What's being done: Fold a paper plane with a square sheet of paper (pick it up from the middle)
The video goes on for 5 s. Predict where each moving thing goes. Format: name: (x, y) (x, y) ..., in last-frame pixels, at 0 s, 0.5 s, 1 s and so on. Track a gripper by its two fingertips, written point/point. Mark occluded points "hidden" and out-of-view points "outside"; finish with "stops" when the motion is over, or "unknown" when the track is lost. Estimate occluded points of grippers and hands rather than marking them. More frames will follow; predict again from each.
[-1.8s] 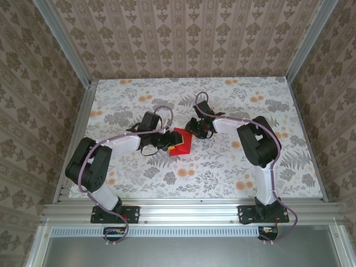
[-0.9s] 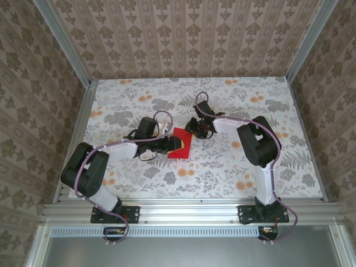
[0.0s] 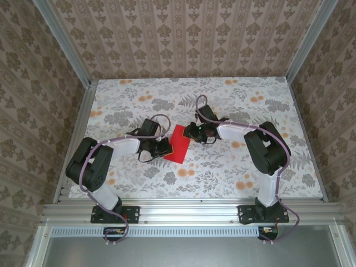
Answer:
robot's left gripper: (171, 152)/(172, 152) (170, 151)/(172, 151) (173, 148)/(178, 146) (178, 144)/(181, 142) (178, 145)/(180, 144) (178, 146)/(179, 146) (178, 146)/(179, 146) (174, 147)/(180, 143) (172, 151)/(174, 150) (170, 155)/(171, 154) (170, 157)/(171, 157)
robot's right gripper: (184, 136)/(188, 138) (181, 145)/(184, 146) (182, 146)/(184, 147) (183, 146)/(184, 146) (184, 143)/(186, 145) (183, 143)/(187, 146) (182, 148)/(184, 149) (185, 148)/(185, 148) stops

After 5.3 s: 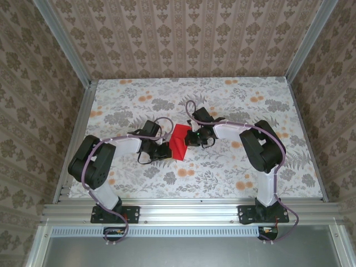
robot's left gripper: (171, 157)/(171, 157) (171, 157)/(171, 157) (171, 156)/(172, 155) (176, 142)/(179, 141) (175, 147)/(179, 145) (175, 149)/(178, 148) stops

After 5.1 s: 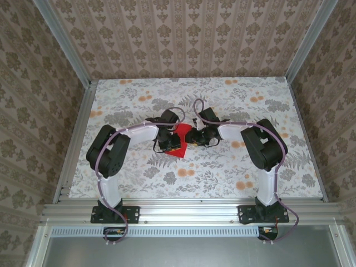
robot's right gripper: (186, 142)/(190, 143) (186, 142)/(190, 143) (187, 142)/(189, 143) (182, 151)/(184, 152) (182, 153)/(185, 155) (181, 154)/(184, 155) (183, 150)/(186, 151) (180, 152)/(183, 153) (180, 152)/(182, 153) (180, 155)/(181, 155) (181, 157)/(182, 157)

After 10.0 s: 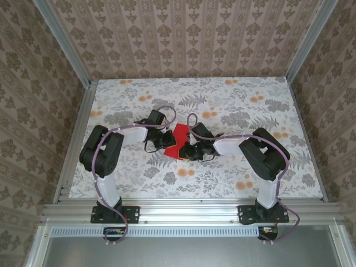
robot's left gripper: (173, 145)/(174, 144) (173, 134)/(175, 133) (176, 145)/(177, 145) (174, 147)/(175, 146) (172, 144)/(173, 144) (165, 136)/(167, 135) (174, 142)/(175, 141) stops
robot's right gripper: (179, 157)/(181, 158) (180, 158)/(182, 158) (180, 158)/(182, 158) (180, 158)/(182, 159) (180, 158)/(182, 159) (180, 158)/(182, 159) (180, 158)/(181, 159) (178, 155)/(180, 156) (176, 154)/(178, 154) (179, 160)/(181, 161) (184, 155)/(189, 156)

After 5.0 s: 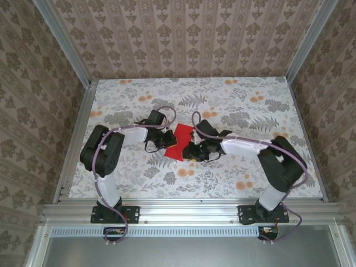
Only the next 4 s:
red paper sheet: (180, 142) (180, 142) (179, 142) (179, 142) (179, 142) (178, 136) (158, 128) (142, 128) (154, 132)
robot's left gripper: (174, 144)/(175, 144) (171, 135)/(177, 132) (171, 142)/(175, 140) (171, 146)/(176, 144) (174, 146)/(177, 144) (176, 141)/(176, 141) (155, 124)/(155, 124) (145, 125)/(145, 125) (167, 140)/(167, 140)
robot's right gripper: (184, 158)/(188, 159) (187, 144)/(193, 147) (182, 142)/(187, 143) (186, 146)/(187, 146) (187, 146)/(187, 146) (185, 141)/(189, 143) (199, 130)/(212, 135) (211, 131)/(224, 136) (221, 132)/(234, 139)

